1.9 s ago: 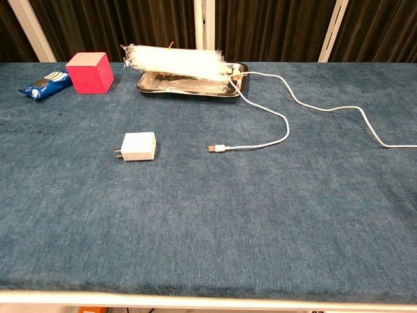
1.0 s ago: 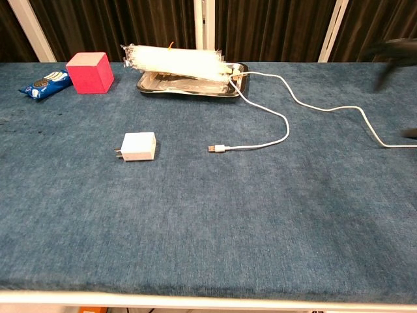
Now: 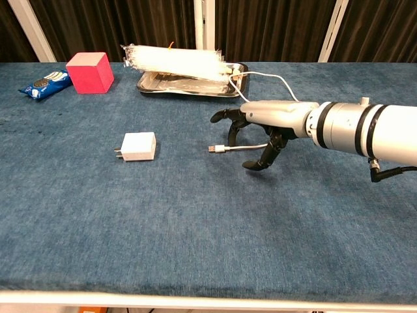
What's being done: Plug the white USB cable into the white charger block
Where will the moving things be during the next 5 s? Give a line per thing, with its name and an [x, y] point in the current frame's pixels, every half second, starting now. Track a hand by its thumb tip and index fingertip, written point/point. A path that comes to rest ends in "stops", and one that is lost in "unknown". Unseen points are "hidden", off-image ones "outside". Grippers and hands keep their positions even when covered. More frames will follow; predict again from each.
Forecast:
white USB cable: [295, 111] [298, 119] [304, 120] [304, 120] [304, 120] [304, 120] [304, 120] [304, 120] [305, 117] [306, 112] [310, 101]
right hand: [244, 165]/[232, 146] [291, 190]/[275, 170] [332, 175]/[305, 146] [326, 192]/[299, 174] [313, 194]/[295, 183] [309, 192]/[297, 185] [305, 191]/[295, 185] [303, 191]/[294, 185] [303, 177]/[294, 171] [309, 150]/[300, 143] [328, 89]/[320, 82]

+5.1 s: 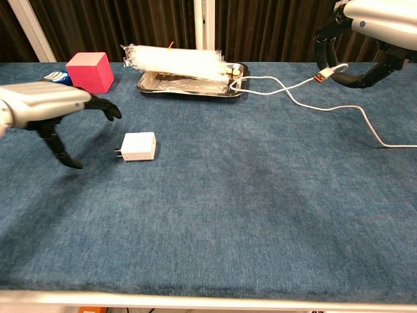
white charger block: [138, 147] [138, 147] [140, 149] [140, 149] [143, 146] [147, 131] [155, 112] [166, 105] [176, 105] [181, 106] [181, 106]
white USB cable: [311, 98] [313, 100] [315, 101] [315, 101] [315, 102] [309, 104] [297, 106] [288, 107] [285, 107] stops
left hand: [81, 167]/[120, 117] [109, 170]/[139, 132] [123, 171]/[152, 136] [127, 167]/[152, 136] [134, 161]/[154, 133] [146, 146]/[154, 117] [159, 127]/[157, 98] [171, 119]/[166, 91] [181, 120]/[175, 90] [186, 120]/[181, 91] [188, 120]/[182, 91]
right hand: [332, 76]/[324, 70] [343, 83]/[334, 76] [350, 85]/[341, 78] [351, 85]/[343, 78] [351, 87]/[342, 80] [317, 94]/[309, 87] [259, 103]/[252, 94] [220, 105]/[215, 95] [209, 105]/[204, 96] [207, 106]/[202, 96] [204, 107]/[199, 98]

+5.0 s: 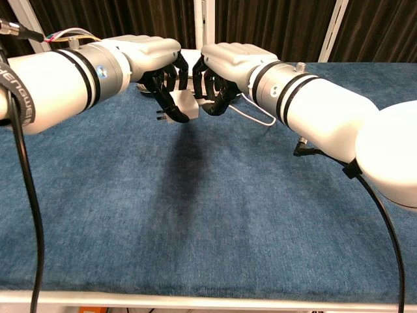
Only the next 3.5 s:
white charger block: [181, 106] [179, 108] [177, 109] [180, 108] [179, 109] [174, 111] [151, 118] [128, 136]
white USB cable: [283, 108] [283, 110] [283, 110] [284, 110] [283, 110] [282, 110] [277, 111] [269, 117]
left hand: [188, 120]/[182, 91] [186, 122]/[181, 93] [186, 123]/[180, 94] [189, 122]/[182, 93] [189, 123]/[182, 94] [183, 126]/[178, 96] [152, 127]/[153, 97] [106, 127]/[123, 91]
right hand: [204, 107]/[199, 98] [203, 110]/[198, 100] [203, 112]/[199, 102] [208, 110]/[206, 102] [208, 109]/[207, 103] [214, 109]/[211, 98] [264, 96]/[255, 64] [335, 78]/[322, 40]

